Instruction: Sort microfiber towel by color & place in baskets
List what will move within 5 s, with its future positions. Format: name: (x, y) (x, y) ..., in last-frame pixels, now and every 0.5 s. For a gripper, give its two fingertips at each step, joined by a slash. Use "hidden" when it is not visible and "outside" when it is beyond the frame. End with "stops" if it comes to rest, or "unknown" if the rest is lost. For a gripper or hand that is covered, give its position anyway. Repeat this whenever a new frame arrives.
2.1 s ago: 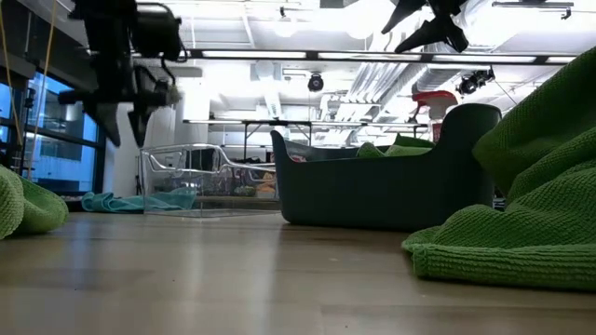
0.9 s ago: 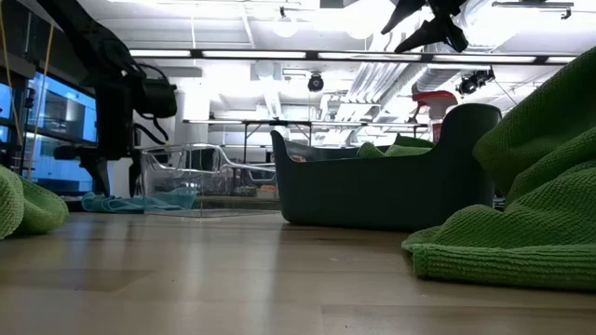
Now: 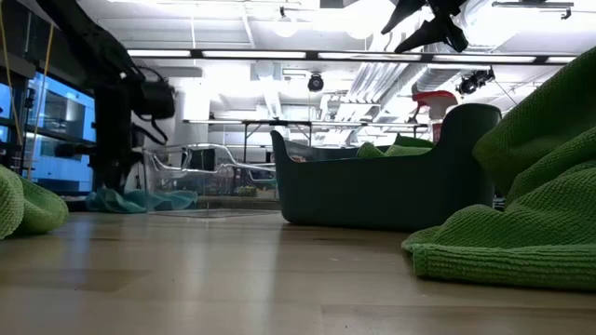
teal microfiber towel: (140, 201) (159, 118) (201, 49) (240, 54) (233, 101) (231, 147) (238, 173) (230, 190) (226, 197) stops
robot's left gripper: (117, 194)/(118, 194) (146, 98)/(146, 98) (180, 16)/(180, 16) (223, 25)/(223, 25) (234, 54)/(234, 54) (226, 104)/(226, 104) (233, 139)/(233, 139) (226, 168)/(226, 168) (221, 185)/(218, 185) (225, 182)/(214, 187) (230, 165)/(219, 170)

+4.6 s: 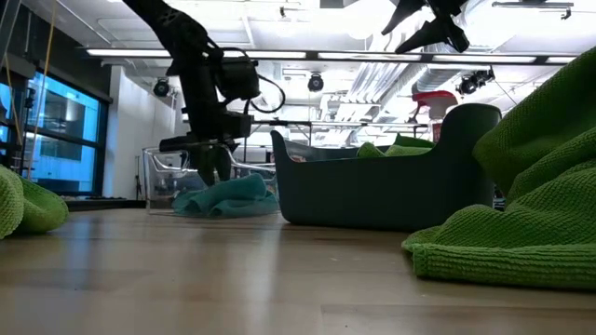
teal microfiber towel: hidden hidden hidden hidden hidden hidden hidden hidden hidden (344, 114) (303, 47)
robot's left gripper: (226, 182)/(214, 187) (235, 150)/(226, 154) (245, 46)/(247, 37) (244, 5)/outside (208, 4)/outside (199, 6)/outside (197, 8)/outside (197, 8)/outside (196, 9)/outside outside outside
robot's right gripper: (383, 35)/(395, 52) (383, 35)/(395, 52) (382, 34)/(395, 52) (381, 32)/(393, 49) (370, 84)/(388, 96) (407, 173)/(429, 173) (409, 201)/(431, 201) (415, 217)/(423, 216) (405, 182)/(406, 182) (362, 67)/(362, 67) outside

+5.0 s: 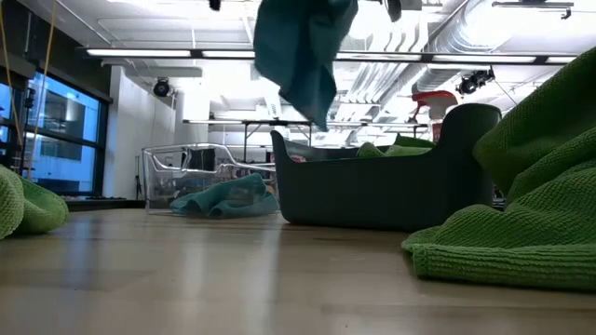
teal microfiber towel: (303, 47) (293, 33) (298, 28) (294, 13) (299, 10) (307, 12) (308, 21) (281, 61) (254, 101) (236, 136) (231, 166)
robot's left gripper: outside outside outside outside outside outside outside (257, 9)/(257, 9) (241, 77)/(241, 77) (237, 144)/(237, 144) (248, 168)/(248, 168)

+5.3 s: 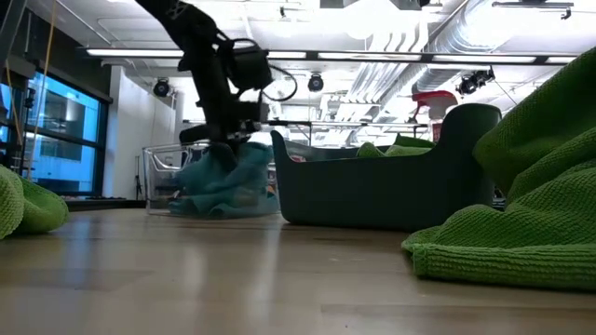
teal microfiber towel: (225, 171) (212, 182) (213, 182) (213, 178) stops
robot's left gripper: (238, 178)/(238, 178) (219, 202)/(218, 203) (224, 200)/(217, 206) (225, 168)/(216, 170) (239, 82)/(241, 70) outside outside outside outside outside outside
robot's right gripper: outside outside outside outside outside outside outside outside outside outside/(557, 117) outside

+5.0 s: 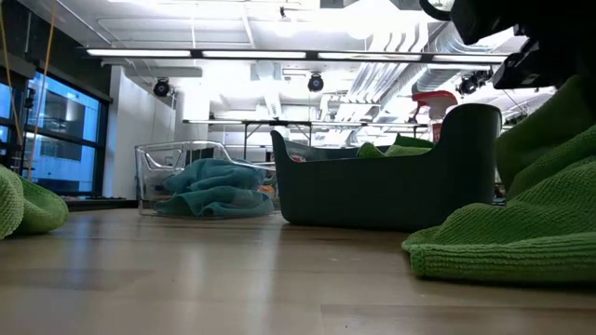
green microfiber towel: (536, 198) (452, 104) (310, 19) (258, 9) (259, 9) (228, 15) (205, 15) (282, 24) (356, 69) (371, 110) (361, 134)
robot's left gripper: outside outside outside outside outside outside outside outside (379, 29)/(379, 29) (396, 103)/(396, 103) (367, 149)/(367, 149)

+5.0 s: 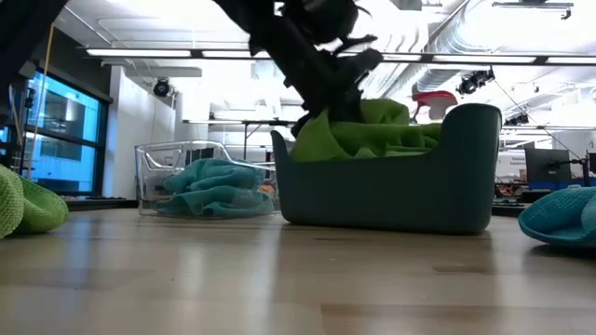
green microfiber towel: (361, 134) (353, 154) (355, 154) (357, 145) (357, 143) (358, 147) (360, 149) (364, 149) stops
robot's left gripper: (367, 149)/(367, 149) (359, 204)/(361, 203) (359, 201)/(375, 193) (359, 154)/(378, 138) (337, 84)/(351, 63) (297, 4)/outside outside outside outside outside outside
robot's right gripper: outside outside outside outside outside (390, 43)/(391, 64) (328, 139)/(341, 145) (337, 204)/(352, 204) (324, 95)/(337, 106) outside outside

